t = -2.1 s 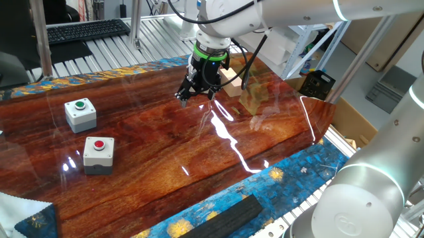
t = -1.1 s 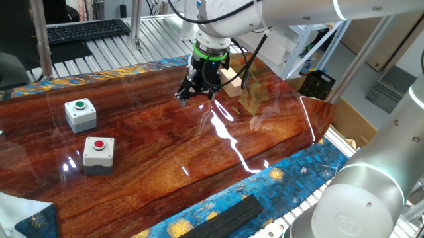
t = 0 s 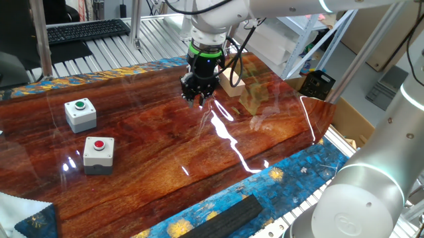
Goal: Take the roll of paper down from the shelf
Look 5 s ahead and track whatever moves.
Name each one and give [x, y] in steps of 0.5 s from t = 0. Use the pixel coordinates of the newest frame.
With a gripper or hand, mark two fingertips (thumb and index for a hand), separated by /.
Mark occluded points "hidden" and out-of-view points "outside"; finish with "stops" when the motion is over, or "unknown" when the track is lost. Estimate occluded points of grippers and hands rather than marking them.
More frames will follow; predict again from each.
gripper: [190, 107]/[200, 105] [196, 107]/[196, 107] [198, 105]/[198, 105] [200, 99]/[200, 99] [198, 92]/[198, 92] [197, 86]/[197, 86] stops

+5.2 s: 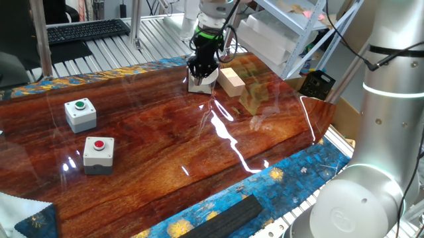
gripper: [197, 85]/[197, 85] [197, 82]/[197, 82] [198, 82]/[198, 82] [197, 80]/[201, 81] [195, 75]/[203, 75] [190, 70]/[211, 71] [189, 63]/[213, 65] [190, 61]/[214, 63] [191, 58]/[214, 61] stops

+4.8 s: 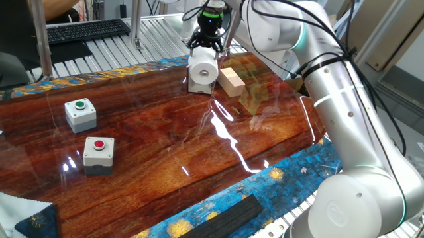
white paper roll: [203, 68] [203, 68] [203, 68] [201, 77] [199, 87] [199, 78] [197, 80] [198, 92] [196, 99] [188, 91] [188, 94]
human hand: outside outside outside outside outside [98, 1]/[104, 2] [85, 2]/[91, 6] [77, 5]/[82, 9] [69, 7]/[75, 12] stops
gripper: [191, 57]/[214, 60] [192, 56]/[214, 60] [193, 56]/[213, 61] [191, 71]/[211, 77] [190, 78]/[210, 84] [188, 68]/[208, 72] [187, 72]/[207, 76] [188, 90]/[208, 93] [186, 90]/[207, 92] [177, 81]/[197, 83] [178, 89]/[199, 90]

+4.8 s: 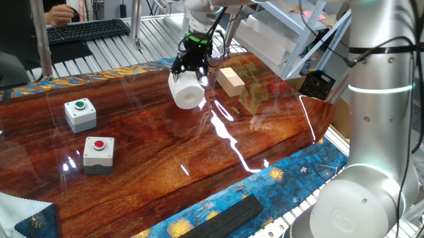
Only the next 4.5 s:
white paper roll: [186, 90] [190, 100] [187, 96] [189, 99] [189, 99] [191, 102] [190, 103] [190, 104] [188, 104] [186, 104]
human hand: [68, 8]/[74, 13] [68, 8]/[74, 13] [68, 8]/[74, 13] [68, 8]/[74, 13] [68, 8]/[74, 13] [68, 8]/[74, 13] [68, 8]/[73, 13] [73, 9]/[80, 13] [86, 11]/[95, 12] [95, 13]/[105, 13]
gripper: [175, 82]/[196, 83] [179, 92]/[200, 93] [176, 88]/[197, 88] [178, 90]/[198, 89] [178, 92]/[199, 90] [180, 96]/[200, 93] stops

